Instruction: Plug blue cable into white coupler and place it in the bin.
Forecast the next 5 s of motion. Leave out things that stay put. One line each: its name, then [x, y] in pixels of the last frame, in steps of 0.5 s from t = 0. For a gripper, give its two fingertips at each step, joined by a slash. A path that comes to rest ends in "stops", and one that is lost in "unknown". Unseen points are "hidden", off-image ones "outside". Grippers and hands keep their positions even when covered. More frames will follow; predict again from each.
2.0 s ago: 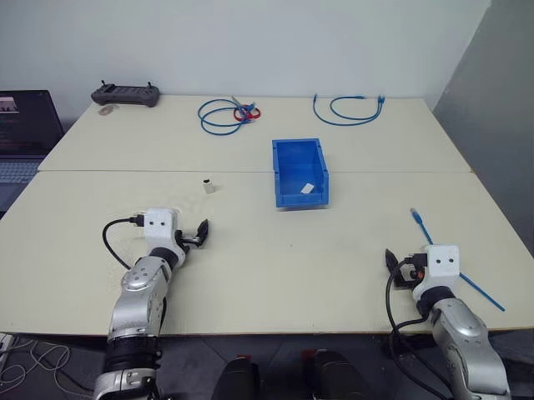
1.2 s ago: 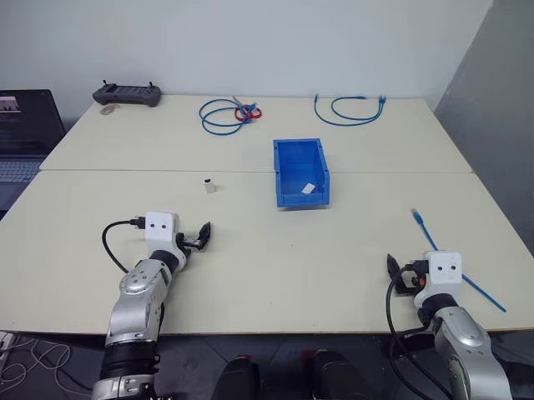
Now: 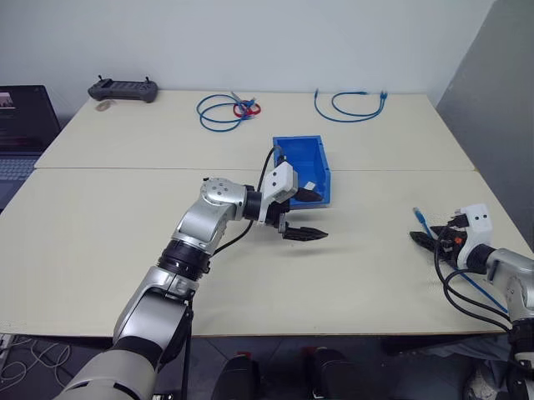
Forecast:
short blue ethernet cable: [456, 264] [438, 259] [348, 254] [325, 255] [329, 244] [340, 225] [350, 206] [365, 199] [370, 197] [369, 195] [377, 181]
small white coupler: [207, 184] [204, 184] [218, 181] [216, 183] [212, 183] [210, 183] [207, 183] [210, 182] [210, 182] [209, 182] [217, 180]
left gripper: [323, 198]/[328, 235] [312, 202]/[318, 239] [229, 277]/[248, 310] [213, 261]/[234, 291] [241, 237]/[255, 262] [268, 229]/[276, 244] [295, 220]/[297, 226] [313, 222]/[315, 225] [315, 223]/[316, 226] [308, 221]/[310, 229] [237, 203]/[261, 206]
right gripper: [410, 233]/[431, 227] [403, 236]/[406, 233] [310, 253]/[312, 249] [313, 266]/[316, 250] [330, 260]/[337, 245] [335, 255]/[342, 243] [339, 249]/[348, 242] [315, 224]/[320, 219] [315, 221]/[317, 217] [315, 223]/[318, 219] [322, 209]/[324, 206]

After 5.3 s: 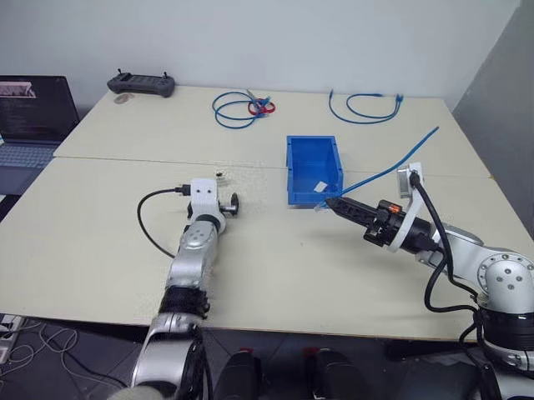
short blue ethernet cable: [381, 173] [390, 175] [397, 173] [375, 171] [345, 179] [330, 189] [319, 189] [310, 188] [322, 171] [334, 155] [342, 144]
small white coupler: [221, 179] hidden [224, 187] [261, 225] [295, 257] [297, 257] [296, 257] [295, 254] [294, 225] [293, 197] [293, 178]
left gripper: [199, 193]/[234, 194] [207, 181]/[229, 181] [218, 183]/[230, 185] [262, 222]/[270, 232] [298, 253]/[302, 269] [299, 252]/[303, 268] [298, 253]/[302, 268] [294, 250]/[299, 265] [269, 225]/[284, 238] [245, 199]/[269, 212] [229, 182]/[259, 194]
right gripper: [325, 202]/[328, 199] [332, 204]/[335, 201] [336, 202]/[339, 199] [320, 218]/[323, 214] [302, 240]/[305, 235] [297, 250]/[300, 244] [294, 253]/[297, 246] [294, 251]/[295, 242] [308, 211]/[309, 204] [323, 172]/[322, 166] [332, 146]/[331, 141]

